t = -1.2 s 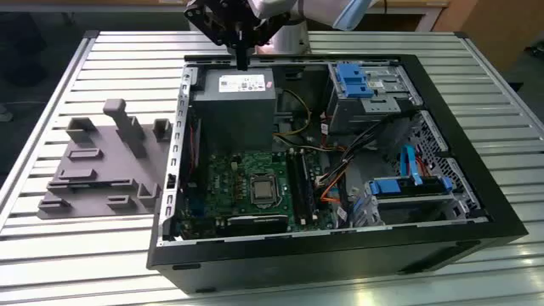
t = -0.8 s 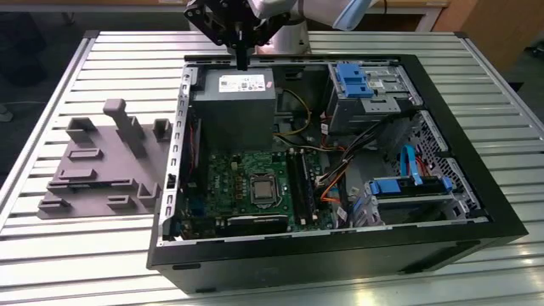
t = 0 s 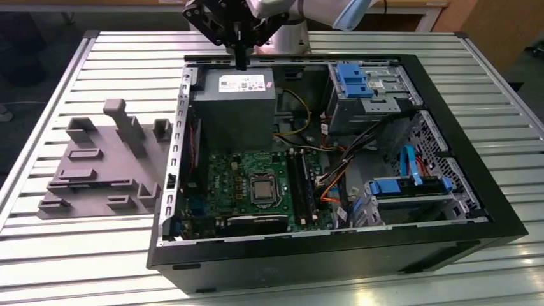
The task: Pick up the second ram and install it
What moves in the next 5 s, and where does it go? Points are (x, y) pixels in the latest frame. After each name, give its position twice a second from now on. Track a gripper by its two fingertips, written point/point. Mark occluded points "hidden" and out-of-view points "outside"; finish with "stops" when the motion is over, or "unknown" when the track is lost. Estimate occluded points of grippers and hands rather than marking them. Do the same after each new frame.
gripper: (242, 73)/(242, 73) (241, 73)/(241, 73) (240, 74)/(240, 74) (240, 74)/(239, 74) (239, 74)/(238, 74) (238, 74)/(237, 74) (237, 74)/(236, 74) (235, 74)/(235, 74) (228, 76)/(227, 76) stops

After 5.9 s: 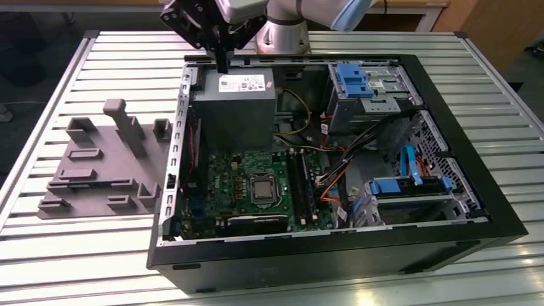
gripper: (224, 77)/(223, 77) (223, 77)/(222, 77) (222, 77)/(221, 77) (221, 77)/(220, 77) (220, 77)/(220, 77) (219, 77)/(218, 77) (218, 77)/(217, 77) (216, 77)/(216, 77) stops

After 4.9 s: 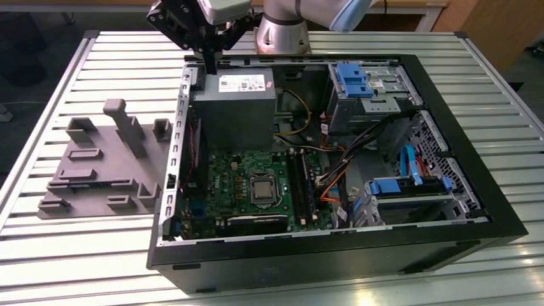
gripper: (213, 78)/(212, 78) (211, 78)/(211, 78) (209, 78)/(209, 78) (205, 78)/(204, 78) (199, 79)/(199, 79) (193, 80)/(192, 80) (188, 82)/(188, 82) (188, 82)/(187, 82) (186, 82)/(186, 82) (184, 82)/(183, 82) (181, 82)/(181, 82)

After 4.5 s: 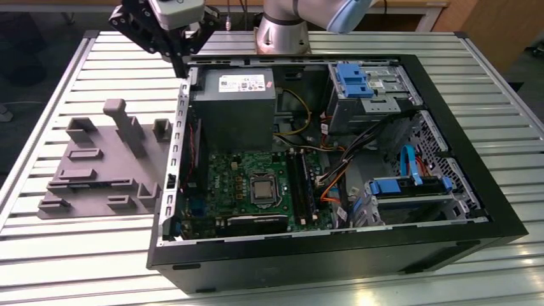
gripper: (184, 82)/(183, 82) (181, 82)/(181, 82) (179, 83)/(178, 83) (176, 83)/(176, 83) (174, 83)/(174, 83) (172, 83)/(171, 83) (170, 83)/(169, 83) (167, 83)/(167, 83) (165, 84)/(165, 84) (163, 84)/(162, 84) (160, 84)/(160, 84)

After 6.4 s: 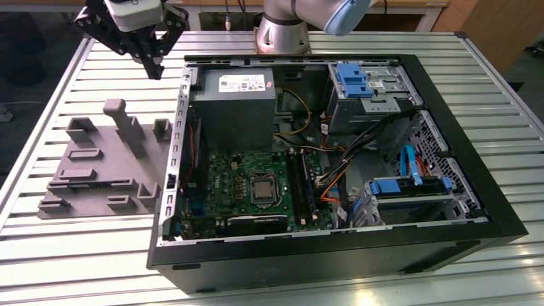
gripper: (157, 84)/(156, 84) (155, 84)/(155, 84) (153, 84)/(153, 84) (151, 84)/(151, 84) (149, 85)/(149, 85) (147, 85)/(147, 85) (146, 85)/(145, 85) (144, 85)/(143, 85) (142, 85)/(141, 85) (140, 86)/(139, 86) (137, 86)/(137, 86)

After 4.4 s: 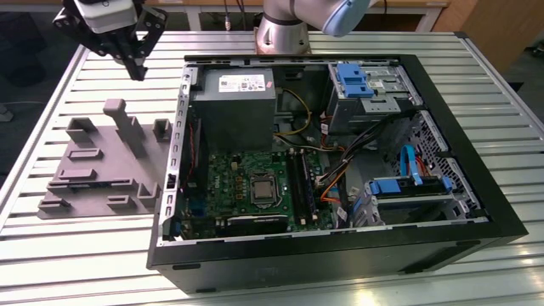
gripper: (140, 86)/(140, 86) (138, 86)/(137, 86) (136, 86)/(135, 86) (134, 87)/(133, 87) (132, 87)/(131, 87) (129, 87)/(129, 87) (126, 88)/(126, 88) (122, 88)/(122, 88) (113, 89)/(113, 89) (104, 93)/(103, 93) (96, 97)/(96, 97)

